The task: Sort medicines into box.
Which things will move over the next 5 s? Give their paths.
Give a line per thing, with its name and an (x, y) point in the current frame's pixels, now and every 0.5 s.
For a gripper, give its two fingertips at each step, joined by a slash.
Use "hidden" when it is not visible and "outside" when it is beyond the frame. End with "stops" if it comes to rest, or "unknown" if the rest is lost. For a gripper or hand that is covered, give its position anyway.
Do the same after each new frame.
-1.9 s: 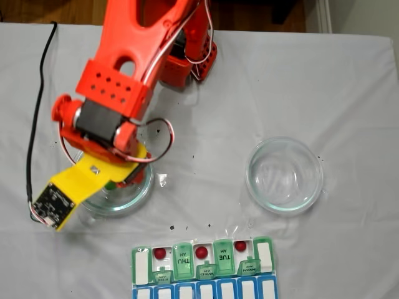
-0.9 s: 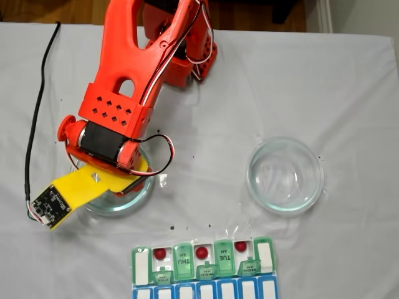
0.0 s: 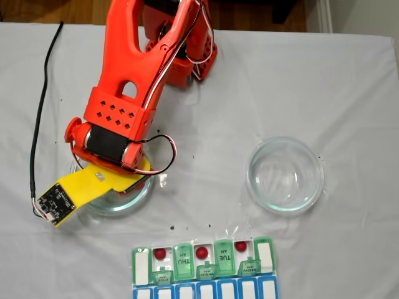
green pill: hidden hidden hidden hidden (196, 218) hidden hidden hidden (243, 258) stops
gripper: (130, 171)/(138, 181) (130, 175)/(134, 181) (132, 176)/(136, 182) (119, 186)/(124, 193) (165, 209)/(170, 216) (228, 217)/(233, 223) (240, 238)/(245, 244) (246, 253)/(252, 260) (246, 251)/(259, 266) (221, 208)/(221, 209) (134, 181)/(134, 181)

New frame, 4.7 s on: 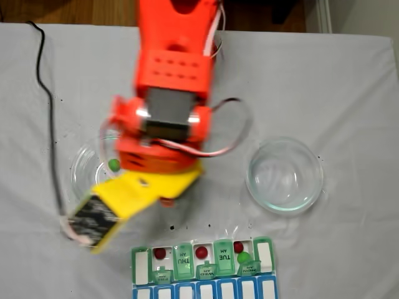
gripper: (182, 194)/(182, 194) (123, 169)/(123, 169) (115, 161)/(124, 168) (116, 163)/(132, 176) (118, 165)/(135, 179) (117, 167)/(135, 181) (110, 170)/(130, 181) (101, 170)/(122, 178) (105, 169)/(124, 176) (101, 174)/(120, 181) (104, 171)/(119, 177)

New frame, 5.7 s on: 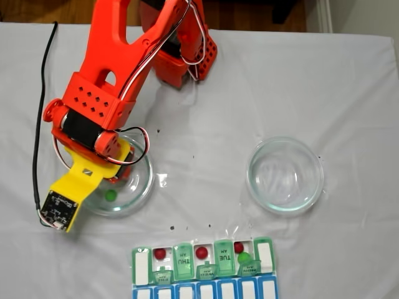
green pill: hidden hidden (160, 211) hidden hidden (203, 257) (203, 258) (204, 259) stops
gripper: (110, 167)/(120, 172) (105, 173)/(111, 177) (151, 204)/(155, 210) (195, 224)/(199, 231) (202, 249)/(206, 255) (204, 256)/(208, 262) (206, 248)/(211, 254) (207, 258)/(212, 263) (206, 253)/(221, 268) (183, 212)/(184, 213) (119, 174)/(119, 174)

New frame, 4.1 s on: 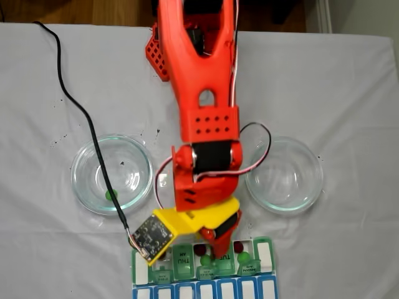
green pill: (111, 195) hidden (111, 195) (111, 195) hidden hidden hidden hidden hidden (137, 217) hidden
gripper: (205, 247)/(219, 262) (167, 205)/(168, 205) (122, 171)/(122, 171) (115, 188)/(123, 190) (112, 191)/(126, 194) (106, 193)/(120, 196) (102, 200)/(114, 204) (103, 199)/(110, 201) (111, 198)/(118, 201) (141, 221)/(145, 226) (156, 243)/(160, 250)

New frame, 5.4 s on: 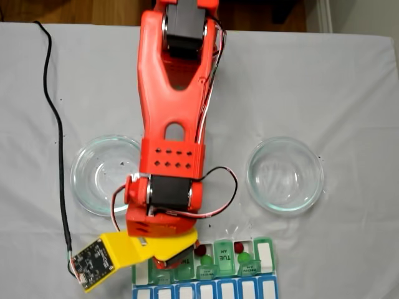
green MON AM lid: (249, 268) (249, 268) (249, 268) (249, 268) (249, 268) (249, 268) (248, 265) (247, 261) (246, 258) stops
gripper: (163, 250)/(167, 257) (161, 266)/(165, 273) (160, 275)/(165, 284) (161, 262)/(172, 279) (179, 245)/(179, 246) (251, 275)/(251, 275) (255, 273)/(255, 273) (238, 258)/(238, 258) (239, 248)/(239, 248) (242, 238)/(242, 238) (240, 230)/(240, 230)

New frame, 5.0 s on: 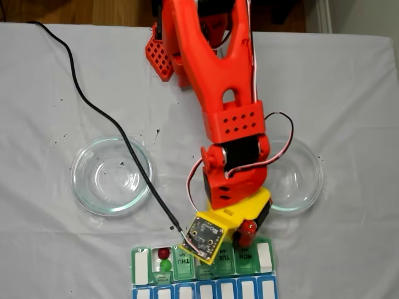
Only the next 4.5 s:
green WED AM lid: (206, 272) (206, 272) (206, 272) (206, 272) (206, 272) (206, 272) (206, 272) hidden (205, 263) (204, 260)
gripper: (240, 230)/(240, 230) (247, 244)/(247, 244) (244, 250)/(245, 250) (249, 244)/(249, 244) (246, 239)/(246, 239) (245, 239)/(245, 239) (223, 277)/(223, 277) (202, 289)/(202, 289) (216, 262)/(216, 262) (215, 256)/(215, 256)

